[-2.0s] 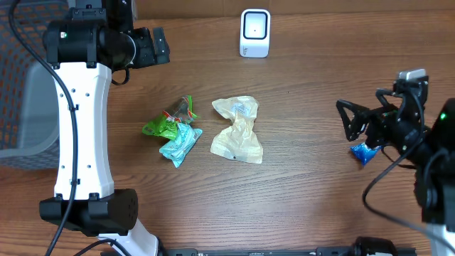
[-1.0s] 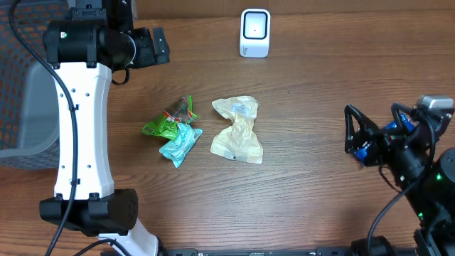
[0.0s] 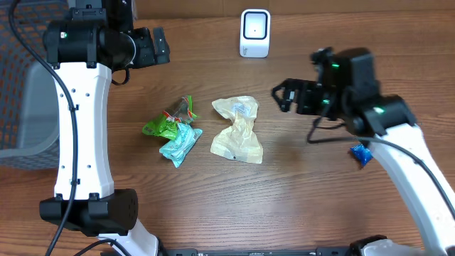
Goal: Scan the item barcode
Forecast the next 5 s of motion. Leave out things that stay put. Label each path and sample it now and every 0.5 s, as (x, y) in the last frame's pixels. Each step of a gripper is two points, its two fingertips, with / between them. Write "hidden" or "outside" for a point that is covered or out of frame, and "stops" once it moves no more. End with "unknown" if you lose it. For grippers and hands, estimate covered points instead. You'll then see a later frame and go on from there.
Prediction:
beige snack pouch: (238, 130) (238, 130) (238, 130) (241, 130) (244, 129) (244, 119) (241, 104) (241, 106) (252, 133) (257, 139) (257, 139)
robot's right gripper: (274, 94)/(304, 96) (257, 92)/(286, 95) (237, 120)/(266, 126) (237, 125)/(260, 133) (247, 131)/(250, 132) (249, 134)/(252, 134) (248, 118)/(251, 117) (245, 119)/(247, 118) (261, 121)/(270, 120) (267, 116)/(287, 118) (244, 113)/(267, 106)

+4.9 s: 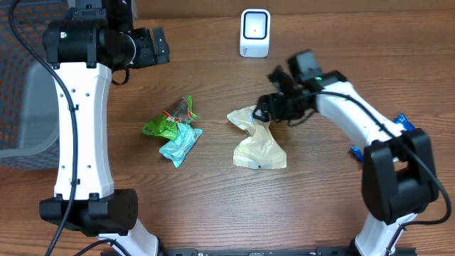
beige snack pouch: (257, 139) (257, 139) (257, 136) (244, 138) (242, 121) (250, 95) (262, 67) (274, 43) (287, 38) (290, 38) (273, 46)
robot's right gripper: (252, 116)/(273, 113) (239, 132)/(261, 115) (253, 124)/(261, 116) (248, 123)/(248, 123) (241, 106)/(241, 106) (246, 89)/(246, 89) (248, 65)/(248, 65) (281, 23)/(281, 23) (291, 11)/(291, 11) (291, 11)/(291, 11) (271, 27)/(271, 27)

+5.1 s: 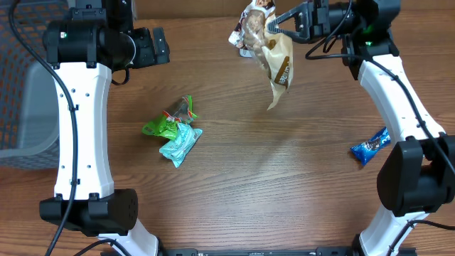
beige snack pouch: (269, 48) (253, 67) (245, 69) (235, 42) (237, 40) (244, 39) (244, 43) (242, 48) (243, 43) (302, 75) (361, 106)
robot's right gripper: (268, 30)/(268, 30) (261, 57)/(261, 57) (258, 43)/(258, 43) (250, 27)/(250, 27) (259, 21)/(259, 21) (264, 22)/(264, 22) (263, 27)/(263, 27) (260, 32)/(260, 32) (262, 26)/(262, 26) (365, 56)/(365, 56) (397, 99)/(398, 100)

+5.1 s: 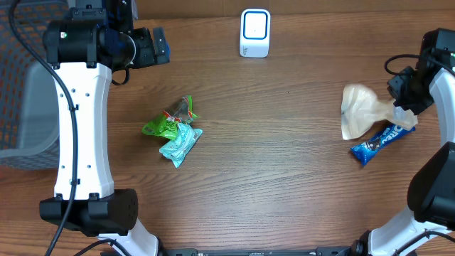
beige snack pouch: (373, 112) (380, 102) stops
green candy bag: (171, 119) (171, 119) (171, 119) (171, 119) (179, 118) (195, 115) (226, 116) (232, 117) (232, 118) (232, 119) (240, 119)
robot's right gripper: (395, 98)/(398, 101) (343, 60)/(353, 69) (232, 79)/(253, 82) (188, 104)/(209, 102) (189, 118)/(189, 118) (218, 106)/(218, 106) (252, 119)/(254, 120) (238, 111)/(251, 116) (244, 93)/(262, 101) (219, 111)/(249, 125) (239, 124)/(240, 124)

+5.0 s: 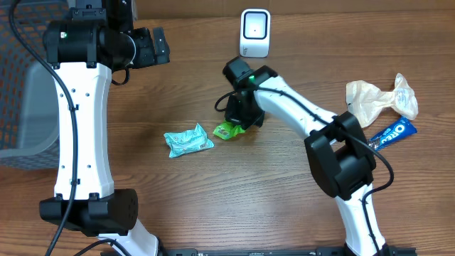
green candy bag: (240, 119) (248, 111) (251, 102) (262, 80) (269, 70) (269, 64) (276, 70) (279, 97) (275, 117) stops
robot's right gripper: (239, 124)/(240, 124) (253, 116)/(254, 116) (247, 113)/(247, 113) (257, 88)/(257, 88) (272, 86)/(272, 85) (273, 81)/(273, 81) (277, 85)/(277, 85) (284, 98)/(284, 98) (256, 133)/(269, 116) (271, 75)/(296, 69) (296, 85)/(310, 88)

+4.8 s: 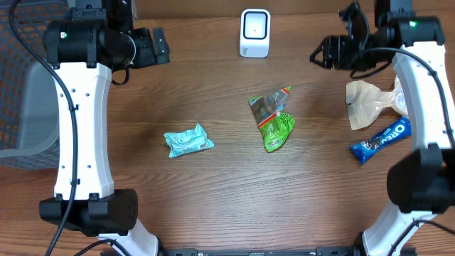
green candy bag: (272, 118) (271, 119) (271, 120) (270, 119) (276, 105) (283, 55) (281, 26) (277, 26) (275, 24) (275, 17) (275, 13)
robot's right gripper: (309, 64)/(328, 66) (271, 93)/(285, 95) (267, 99)/(289, 103) (261, 107)/(278, 110) (273, 109)/(273, 109) (276, 38)/(276, 38) (280, 19)/(280, 19) (271, 22)/(271, 21) (268, 20)/(268, 20) (268, 6)/(268, 6) (266, 13)/(266, 13)

